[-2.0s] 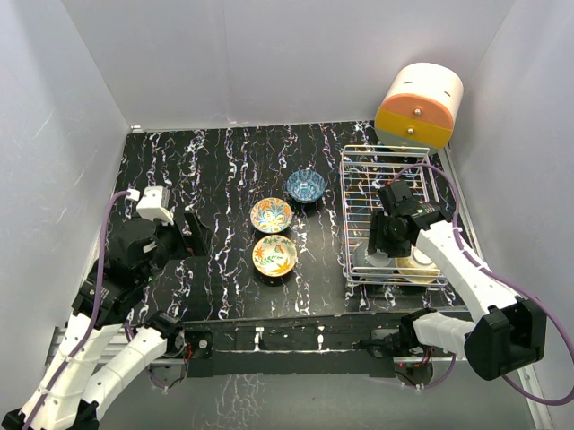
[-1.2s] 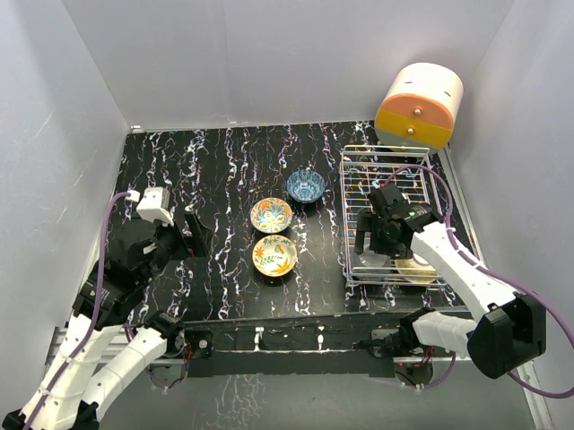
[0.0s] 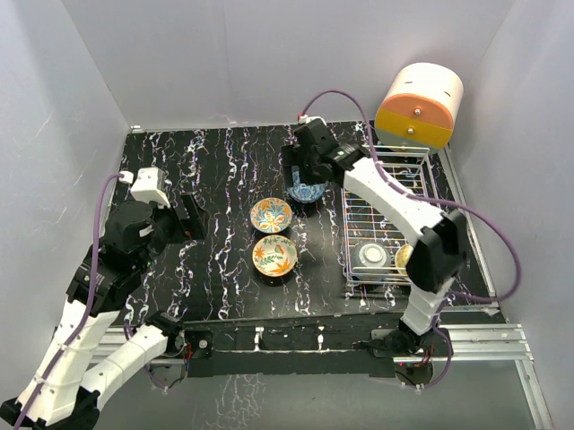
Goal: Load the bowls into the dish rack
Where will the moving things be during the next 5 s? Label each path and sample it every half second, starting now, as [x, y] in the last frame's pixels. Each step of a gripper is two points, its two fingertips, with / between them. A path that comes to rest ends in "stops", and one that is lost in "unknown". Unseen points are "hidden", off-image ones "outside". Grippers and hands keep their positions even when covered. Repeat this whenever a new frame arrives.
blue patterned bowl with dotted white outside: [306, 186] [306, 186] [306, 186] [307, 186] [307, 187] [309, 185] [317, 169] [342, 168] [359, 183] [364, 190] [369, 196]
robot's left gripper: [172, 214]/[208, 212] [168, 215]/[204, 213] [165, 221]/[201, 218] [161, 226]/[197, 222] [160, 227]/[196, 223] [155, 229]/[191, 225] [156, 230]/[192, 225] [163, 226]/[199, 222] [166, 224]/[202, 221] stops
robot's right gripper: [289, 182]/[321, 178] [279, 187]/[304, 184] [282, 188]/[300, 186] [290, 188]/[298, 187] [291, 189]/[295, 188] [287, 185]/[289, 185] [293, 165]/[295, 166] [352, 149]/[353, 150] [364, 172]/[364, 173] [367, 174]/[366, 176] [374, 180]/[374, 182]

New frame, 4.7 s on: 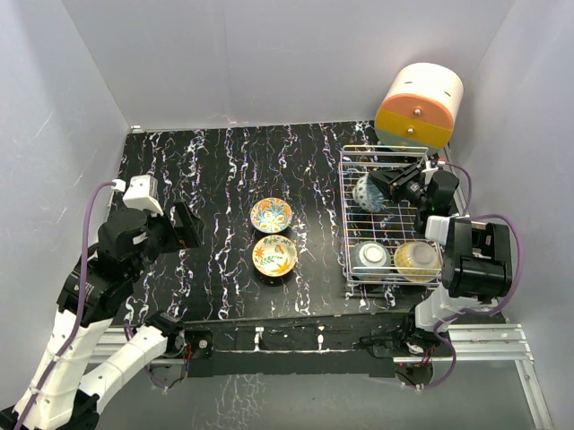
blue patterned bowl with dotted white outside: [369, 193] [370, 197] [370, 199] [370, 199] [370, 199] [370, 198] [370, 197] [370, 196] [366, 183] [359, 181] [359, 178]
robot's right gripper: [372, 172]/[372, 176] [373, 185]/[374, 189] [379, 146]/[395, 162] [347, 164]/[374, 174] [347, 184]/[374, 190] [351, 187]/[372, 193] [354, 194]/[363, 197] [355, 187]/[358, 188] [364, 166]/[366, 168] stops

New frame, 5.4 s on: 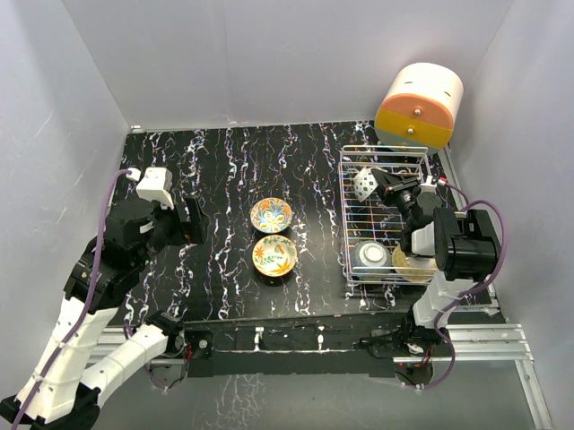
blue patterned bowl with dotted white outside: [365, 184] [367, 180] [368, 176] [367, 174] [364, 174] [361, 174] [362, 177] [366, 180] [363, 189] [365, 188] [364, 203]
yellow bowl: [414, 262] [414, 259] [413, 257] [412, 255] [412, 253] stops
robot's left gripper: [172, 215]/[208, 217] [172, 215]/[208, 217] [174, 215]/[210, 217] [172, 213]/[208, 214] [167, 217]/[203, 217] [167, 218]/[203, 217] [166, 219]/[202, 218] [169, 220]/[205, 219] [169, 223]/[205, 222] [169, 226]/[204, 225] [165, 229]/[200, 228]
robot's right gripper: [374, 169]/[373, 171] [376, 169]/[375, 170] [378, 157]/[377, 159] [377, 152]/[376, 154] [365, 150]/[365, 152] [368, 158]/[367, 160] [373, 164]/[372, 168] [381, 171]/[380, 179] [378, 183]/[380, 198] [381, 180]/[386, 196] [378, 190]/[386, 206]

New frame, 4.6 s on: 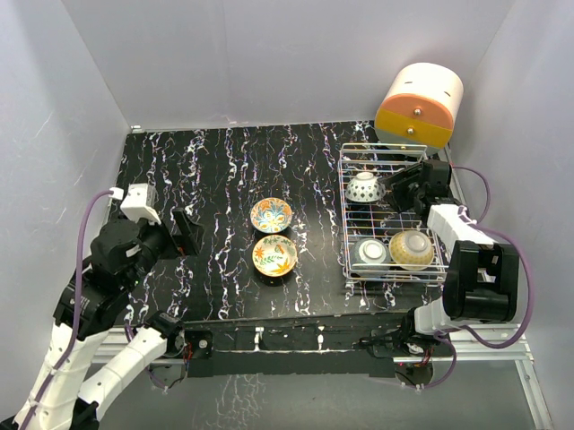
blue patterned bowl with dotted white outside: [365, 188] [363, 205] [363, 207] [363, 207] [363, 207] [363, 207] [364, 205] [373, 197] [390, 181] [400, 177] [401, 176]
robot's right gripper: [380, 180]/[386, 196] [378, 190]/[386, 206] [379, 163]/[396, 175] [357, 182]/[383, 186] [353, 192]/[380, 193] [355, 198]/[378, 199] [359, 196]/[376, 197] [371, 187]/[387, 189] [388, 170]/[403, 174] [399, 166]/[414, 171] [397, 165]/[418, 173]

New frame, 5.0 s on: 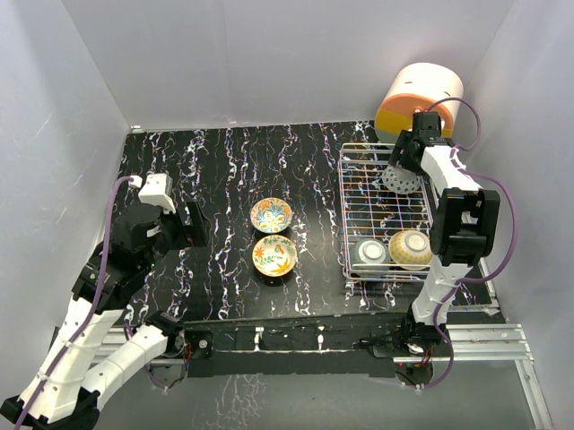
cream bowl with orange flowers and green leaves: [274, 256] [274, 256] [274, 256] [274, 256] [274, 256] [280, 252] [286, 245] [307, 205] [350, 178] [361, 170] [360, 171]
robot's left gripper: [173, 222]/[209, 221] [175, 222]/[210, 221] [170, 221]/[205, 219] [145, 219]/[183, 213] [139, 224]/[177, 217] [137, 226]/[176, 218] [140, 226]/[178, 218] [143, 222]/[181, 215] [138, 217]/[177, 210] stops
robot's right gripper: [396, 165]/[419, 173] [392, 158]/[422, 169] [305, 174]/[338, 170] [262, 266]/[288, 250] [263, 277]/[278, 264] [265, 264]/[268, 262] [260, 271]/[263, 269] [297, 189]/[299, 189] [353, 165]/[353, 166] [366, 156]/[365, 157] [369, 154]/[368, 156]

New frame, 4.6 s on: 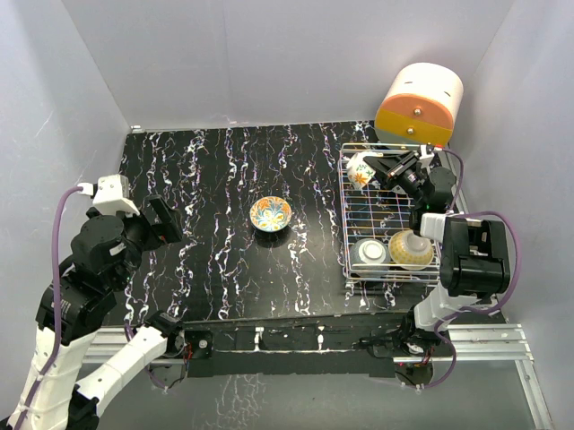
cream bowl with orange flowers and green leaves: [361, 170] [359, 171] [357, 171] [355, 173] [358, 177] [359, 180] [360, 186] [363, 197] stops
robot's left gripper: [139, 217]/[178, 210] [139, 218]/[178, 212] [137, 219]/[176, 212] [136, 220]/[175, 213] [136, 222]/[174, 214] [137, 224]/[175, 217] [138, 227]/[176, 219] [137, 228]/[174, 221] [138, 230]/[175, 223] [143, 227]/[179, 220] [147, 224]/[184, 218]
robot's right gripper: [366, 156]/[365, 158] [369, 155]/[369, 157] [365, 151]/[365, 153] [359, 160]/[359, 162] [361, 165]/[361, 168] [362, 174]/[363, 180] [364, 183]/[366, 195] [361, 193]/[369, 217] [365, 191]/[376, 217] [374, 169]/[397, 188] [357, 186]/[389, 191]

